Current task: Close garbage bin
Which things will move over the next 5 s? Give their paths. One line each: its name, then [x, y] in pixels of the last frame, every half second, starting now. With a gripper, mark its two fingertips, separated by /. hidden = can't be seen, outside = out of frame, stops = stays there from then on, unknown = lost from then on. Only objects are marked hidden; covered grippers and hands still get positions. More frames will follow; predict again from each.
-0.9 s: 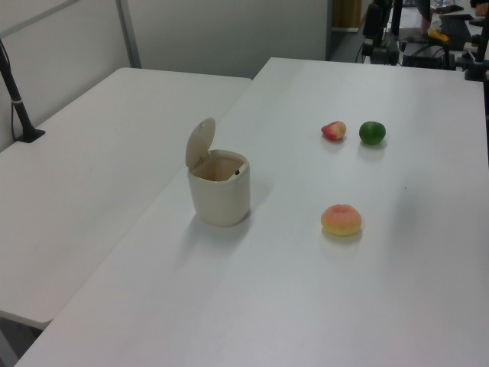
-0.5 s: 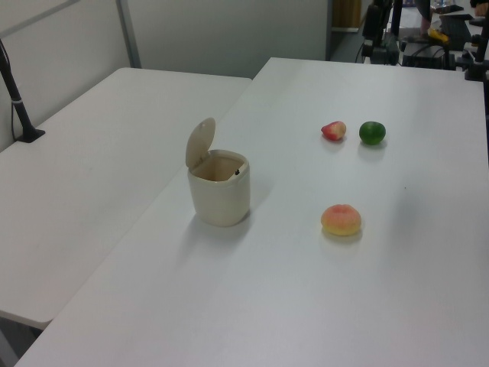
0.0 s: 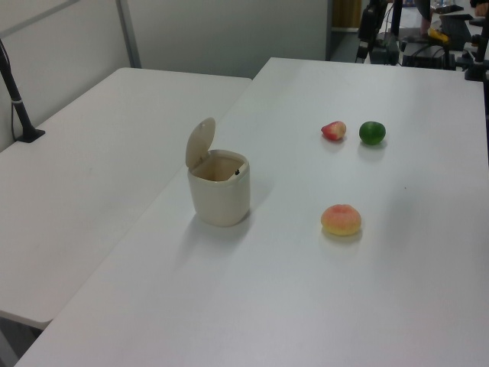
beige garbage bin lid: [200, 143] [200, 143] [200, 143] [200, 143] [200, 143] [200, 143] [200, 143] [202, 144] [209, 148] [214, 158] [218, 164]
gripper: [367, 51]/[360, 58] [342, 63]/[342, 63] [311, 64]/[311, 64] [270, 51]/[270, 51] [231, 65]/[231, 65] [210, 83]/[209, 83] [205, 112]/[205, 112] [207, 119]/[207, 119] [211, 136]/[211, 136] [217, 151]/[217, 151] [221, 162]/[221, 162]

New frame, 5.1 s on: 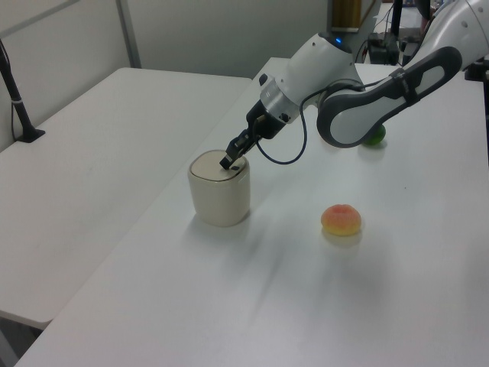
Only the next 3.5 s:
gripper: [223, 165]/[223, 165] [224, 167]/[224, 167] [225, 166]/[225, 166] [252, 134]/[250, 136] [311, 90]/[292, 95] [373, 45]/[351, 52] [381, 42]/[370, 51] [374, 45]/[367, 55]

